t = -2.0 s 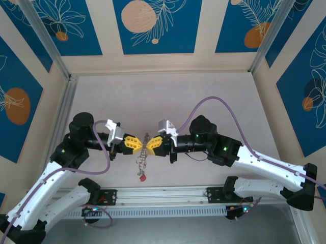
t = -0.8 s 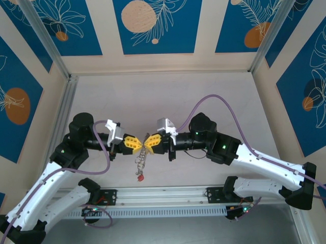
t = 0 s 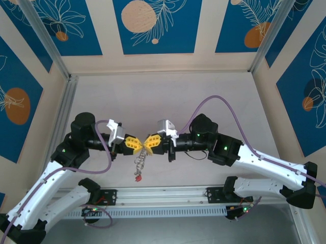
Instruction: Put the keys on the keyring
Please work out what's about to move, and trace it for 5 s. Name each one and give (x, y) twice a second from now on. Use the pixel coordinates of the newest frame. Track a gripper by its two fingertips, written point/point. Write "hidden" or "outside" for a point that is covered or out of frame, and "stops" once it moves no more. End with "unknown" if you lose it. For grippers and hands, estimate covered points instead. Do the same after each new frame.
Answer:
large metal keyring: (143, 154) (143, 155) (146, 156) (148, 156) (150, 157) (150, 157) (151, 157) (152, 156) (152, 152) (153, 149) (153, 147)
key with red tag: (138, 178) (139, 178) (143, 180) (146, 182) (147, 182) (144, 180) (146, 180) (149, 181) (151, 178) (155, 174) (155, 171)
key with yellow tag: (148, 150) (149, 151) (151, 154) (153, 156) (155, 157) (155, 156) (155, 155) (155, 153) (155, 148) stops
yellow-headed key: (138, 150) (138, 151) (139, 153) (141, 154) (143, 155) (144, 155) (144, 154) (145, 154) (149, 147) (152, 142) (151, 142)
robot's left gripper: (142, 146)/(142, 146) (142, 147)/(142, 147) (142, 146)/(142, 146) (143, 145)/(143, 146) (148, 151)/(148, 152) (149, 151)/(149, 152) (149, 152)/(149, 152) (150, 150)/(150, 150) (149, 143)/(149, 150) (145, 133)/(147, 142) (147, 136)/(148, 144)
robot's right gripper: (145, 145)/(145, 145) (145, 148)/(145, 148) (146, 153)/(146, 151) (159, 154)/(161, 143) (153, 155)/(153, 147) (151, 154)/(152, 148) (151, 152)/(151, 145) (151, 150)/(151, 150) (151, 147)/(151, 147) (152, 141)/(152, 141) (152, 141)/(152, 141)

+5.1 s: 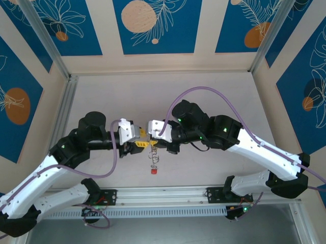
large metal keyring: (153, 146) (152, 149) (151, 151) (151, 151) (152, 148) (152, 143) (150, 147) (152, 149) (152, 151) (152, 152) (147, 155)
key with red tag: (154, 171) (153, 173) (150, 175) (149, 176) (148, 172) (153, 165) (157, 171) (155, 173) (148, 173) (149, 175) (147, 180)
yellow-headed key: (151, 142) (146, 145) (145, 149) (147, 147) (150, 142) (149, 139) (147, 147) (146, 146) (147, 148) (147, 150) (146, 151)
robot's left gripper: (148, 136)/(149, 143) (151, 142)/(151, 142) (149, 144)/(149, 145) (149, 147)/(149, 147) (150, 143)/(150, 146) (147, 132)/(148, 139) (147, 136)/(148, 141) (149, 143)/(149, 144) (152, 145)/(152, 145) stops
robot's right gripper: (151, 141)/(151, 141) (152, 141)/(152, 141) (153, 145)/(153, 140) (153, 147)/(153, 141) (155, 144)/(155, 144) (154, 138)/(154, 138) (152, 140)/(152, 140) (153, 144)/(153, 142) (155, 148)/(155, 144) (157, 146)/(157, 146) (153, 149)/(153, 147)

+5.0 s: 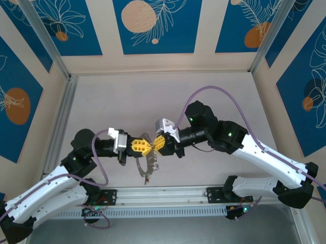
large metal keyring: (147, 155) (155, 155) (155, 157) (153, 156) (152, 154) (151, 151) (149, 147) (151, 149) (152, 149) (154, 156) (154, 155)
key with red tag: (147, 180) (158, 179) (159, 187) (151, 184) (144, 180) (143, 175) (142, 170) (152, 173) (158, 171) (157, 180) (151, 182)
key with yellow tag: (157, 148) (160, 148) (159, 152) (158, 153) (157, 153) (156, 150) (156, 148) (161, 149) (158, 149) (159, 157) (159, 153)
robot's left gripper: (151, 148)/(151, 148) (151, 148)/(151, 148) (151, 149)/(151, 149) (151, 149)/(151, 149) (151, 148)/(151, 148) (152, 148)/(152, 148) (146, 133)/(146, 141) (149, 138)/(150, 145) (151, 143)/(151, 143) (152, 148)/(152, 149) (152, 149)/(152, 149)
robot's right gripper: (153, 149)/(153, 147) (165, 151)/(165, 141) (156, 149)/(156, 140) (156, 150)/(156, 140) (157, 153)/(156, 145) (154, 148)/(154, 148) (154, 142)/(154, 142) (153, 142)/(153, 142) (153, 143)/(153, 143) (154, 151)/(154, 149) (155, 154)/(155, 149)

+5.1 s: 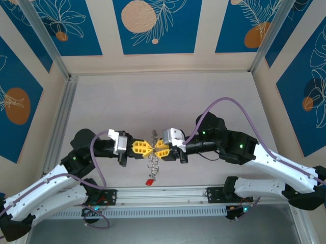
large metal keyring: (154, 155) (154, 153) (156, 147) (153, 147) (154, 148) (156, 153) (157, 156) (156, 155) (159, 152) stops
key with red tag: (150, 181) (160, 176) (159, 170) (148, 172) (153, 172) (162, 177) (153, 178) (151, 177) (159, 178) (164, 176) (166, 175)
key with yellow tag: (158, 151) (160, 148) (160, 143) (157, 145) (158, 146) (157, 152) (158, 157) (161, 152) (164, 151) (164, 149) (161, 147)
yellow-headed key: (147, 154) (149, 148) (150, 142) (150, 144) (150, 146) (149, 149) (150, 153) (151, 153) (154, 148) (155, 145) (153, 148)
robot's left gripper: (152, 149)/(152, 149) (154, 147)/(154, 151) (150, 128)/(151, 137) (152, 134)/(153, 141) (153, 141)/(153, 141) (152, 147)/(152, 147) (155, 149)/(155, 149) (156, 149)/(156, 150) (156, 141)/(156, 148) (154, 135)/(155, 143) (154, 144)/(154, 145)
robot's right gripper: (155, 153)/(155, 149) (157, 149)/(157, 149) (157, 138)/(157, 138) (156, 142)/(156, 142) (156, 142)/(156, 142) (157, 146)/(157, 143) (157, 151)/(157, 148) (158, 151)/(158, 148) (160, 147)/(160, 147) stops

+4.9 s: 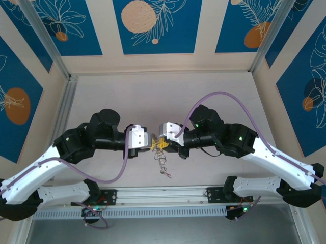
key with red tag: (168, 175) (158, 177) (149, 179) (152, 176) (154, 172) (156, 170) (155, 177) (155, 178) (156, 177) (160, 178) (164, 176)
yellow-headed key: (153, 147) (153, 151) (152, 154) (153, 151) (154, 147) (154, 145) (153, 147) (153, 148) (153, 150) (151, 150) (150, 149)
robot's left gripper: (155, 144)/(155, 144) (154, 149)/(154, 149) (157, 151)/(157, 151) (156, 149)/(156, 149) (158, 143)/(158, 146) (155, 135)/(156, 143) (154, 139)/(155, 145) (155, 145)/(155, 145) (158, 147)/(158, 147) (156, 145)/(156, 145) (154, 143)/(154, 143)
robot's right gripper: (159, 145)/(159, 145) (158, 149)/(158, 147) (158, 151)/(158, 148) (159, 149)/(159, 147) (160, 146)/(160, 146) (160, 142)/(160, 142) (159, 146)/(159, 146) (159, 146)/(159, 146) (159, 147)/(159, 143) (162, 149)/(163, 141) (161, 154)/(162, 143)

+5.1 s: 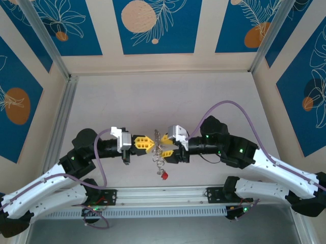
large metal keyring: (158, 151) (157, 151) (156, 150) (157, 148) (155, 136) (153, 125) (158, 132) (166, 137) stops
key with red tag: (165, 176) (157, 175) (169, 172) (162, 170) (153, 156) (144, 142) (141, 139) (147, 147) stops
key with yellow tag: (162, 151) (162, 147) (164, 144) (164, 140) (161, 129) (158, 119) (167, 131) (173, 150) stops
yellow-headed key: (150, 149) (150, 149) (148, 149) (149, 146) (152, 130) (155, 114) (161, 123) (165, 122) stops
robot's left gripper: (154, 143)/(154, 143) (154, 142)/(154, 142) (152, 142)/(152, 143) (153, 142)/(153, 142) (148, 129)/(153, 140) (127, 128)/(137, 136) (125, 128)/(137, 136) (133, 128)/(145, 136) (126, 120)/(143, 131) (93, 121)/(111, 118) (92, 123)/(110, 121)
robot's right gripper: (159, 154)/(160, 143) (158, 146)/(158, 144) (161, 144)/(161, 142) (164, 141)/(164, 141) (161, 125)/(161, 125) (158, 118)/(158, 118) (165, 132)/(165, 132) (175, 151)/(176, 151) (173, 140)/(188, 133) (211, 116)/(228, 118) (210, 114)/(227, 115)

